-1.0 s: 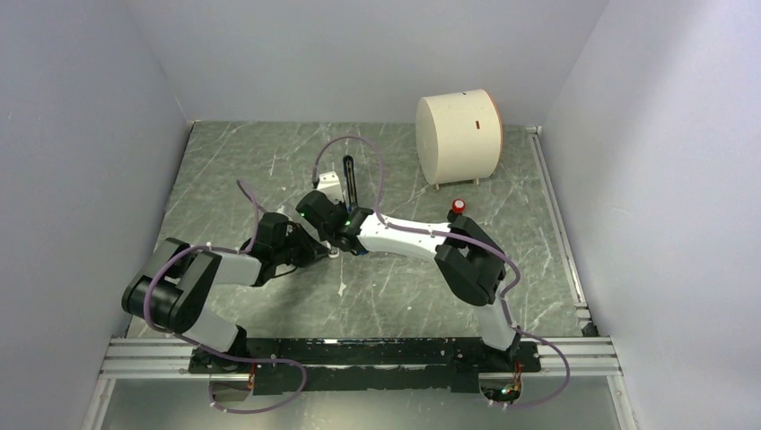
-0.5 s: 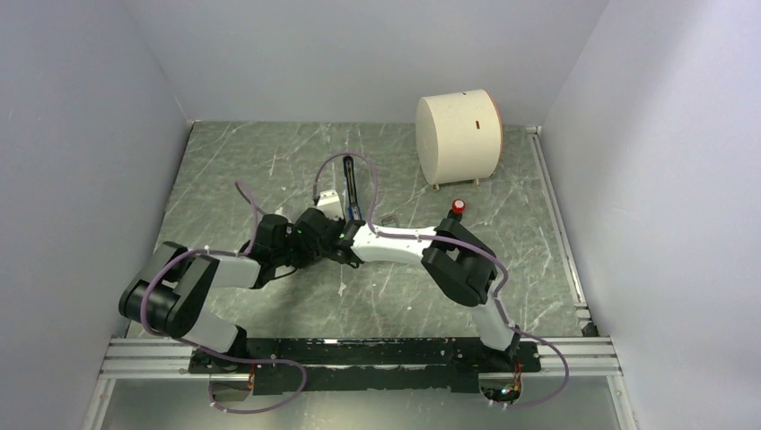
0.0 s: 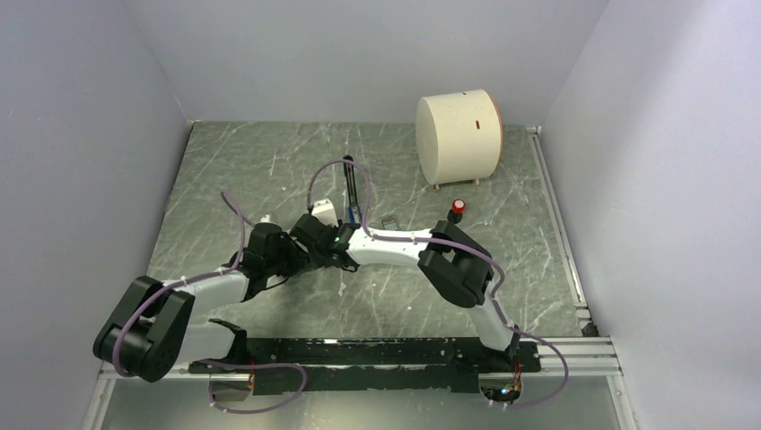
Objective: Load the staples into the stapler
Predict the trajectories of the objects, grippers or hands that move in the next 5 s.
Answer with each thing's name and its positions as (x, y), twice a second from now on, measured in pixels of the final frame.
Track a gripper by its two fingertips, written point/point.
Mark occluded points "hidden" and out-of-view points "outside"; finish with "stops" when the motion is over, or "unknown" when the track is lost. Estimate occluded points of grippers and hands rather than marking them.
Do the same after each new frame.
small beige stapler: hidden hidden hidden (326, 240) hidden hidden hidden (309, 225) stops
robot's left gripper: (311, 260)/(313, 258) (306, 261)/(309, 260) (306, 262)/(309, 260) (306, 262)/(308, 260) (292, 270)/(298, 266) (287, 273)/(297, 266) (278, 275)/(302, 259) (277, 266)/(301, 253) (284, 269)/(306, 258) (292, 270)/(313, 259) (313, 266)/(324, 261)
robot's right gripper: (321, 258)/(338, 252) (318, 247)/(335, 242) (322, 242)/(328, 241) (324, 238)/(335, 235) (322, 257)/(341, 251) (319, 254)/(329, 251) (303, 239)/(320, 234) (328, 182)/(355, 179) (333, 173)/(360, 166) (342, 161)/(355, 157) (348, 164)/(358, 162)

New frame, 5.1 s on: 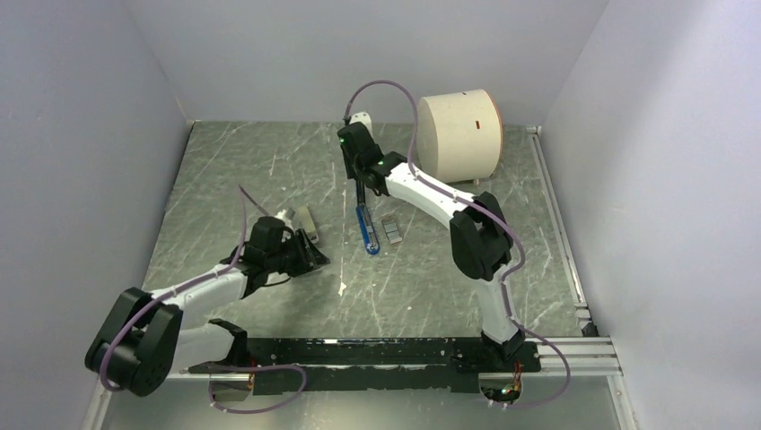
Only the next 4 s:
blue and black stapler: (363, 207) (364, 210) (362, 215) (365, 218) (369, 230) stops
robot's left gripper: (320, 265)/(329, 261) (348, 258)/(355, 256) (356, 257)/(363, 255) (363, 253)/(366, 252) (365, 250)/(368, 249) (366, 249)/(368, 248) (354, 254)/(357, 253) (333, 253)/(341, 251) (291, 215)/(322, 211)
robot's right gripper: (354, 166)/(363, 164) (356, 172)/(365, 171) (353, 176)/(363, 175) (357, 182)/(367, 181) (363, 208)/(372, 206) (369, 235)/(378, 234) (370, 246)/(378, 245) (360, 239)/(382, 235) (384, 204)/(418, 200)

